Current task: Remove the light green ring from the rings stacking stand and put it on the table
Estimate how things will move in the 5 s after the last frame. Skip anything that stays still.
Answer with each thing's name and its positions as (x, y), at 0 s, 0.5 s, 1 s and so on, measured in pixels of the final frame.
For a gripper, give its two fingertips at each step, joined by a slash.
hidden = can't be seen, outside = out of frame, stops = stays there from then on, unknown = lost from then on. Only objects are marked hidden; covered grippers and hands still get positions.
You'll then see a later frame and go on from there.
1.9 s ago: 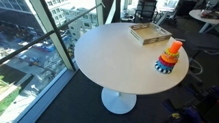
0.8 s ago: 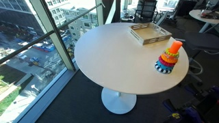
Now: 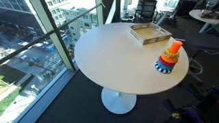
gripper: outside outside outside outside outside (217, 28)/(211, 36) (217, 29)/(211, 36) (211, 30)/(206, 37) (194, 32)/(187, 38) (191, 33)/(185, 39) (189, 33)/(183, 39)

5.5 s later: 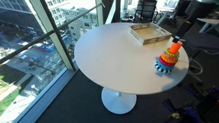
light green ring: (172, 53) (172, 53) (172, 53) (172, 53) (172, 53) (172, 53) (172, 53) (172, 53) (175, 49) (177, 45) (181, 38)
gripper: (181, 36)/(175, 42) (176, 42)/(169, 48) (175, 45)/(168, 51) (175, 46)/(168, 52) (175, 46)/(168, 53) (175, 47)/(168, 53) (175, 47)/(168, 53) (173, 49)/(168, 54) (173, 48)/(168, 53) (177, 43)/(172, 47) (181, 36)/(176, 40)

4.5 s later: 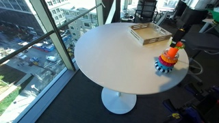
light green ring: (178, 45) (181, 38) (185, 36) (182, 39) (179, 42) (175, 45) hidden hidden hidden hidden hidden
gripper: (177, 42)/(172, 47) (181, 36)/(176, 40) (187, 33)/(181, 37) (190, 35)/(184, 38) (183, 40)/(177, 43) (177, 43)/(171, 46) (172, 47)/(167, 50) (172, 50)/(165, 54) (170, 49)/(163, 53) (169, 42)/(162, 47) (171, 37)/(164, 42)

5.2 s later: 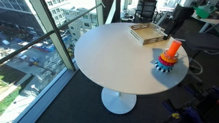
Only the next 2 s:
gripper: (172, 35)/(165, 40) (176, 33)/(169, 37) (182, 31)/(175, 36) (189, 32)/(182, 37) (200, 30)/(191, 35)

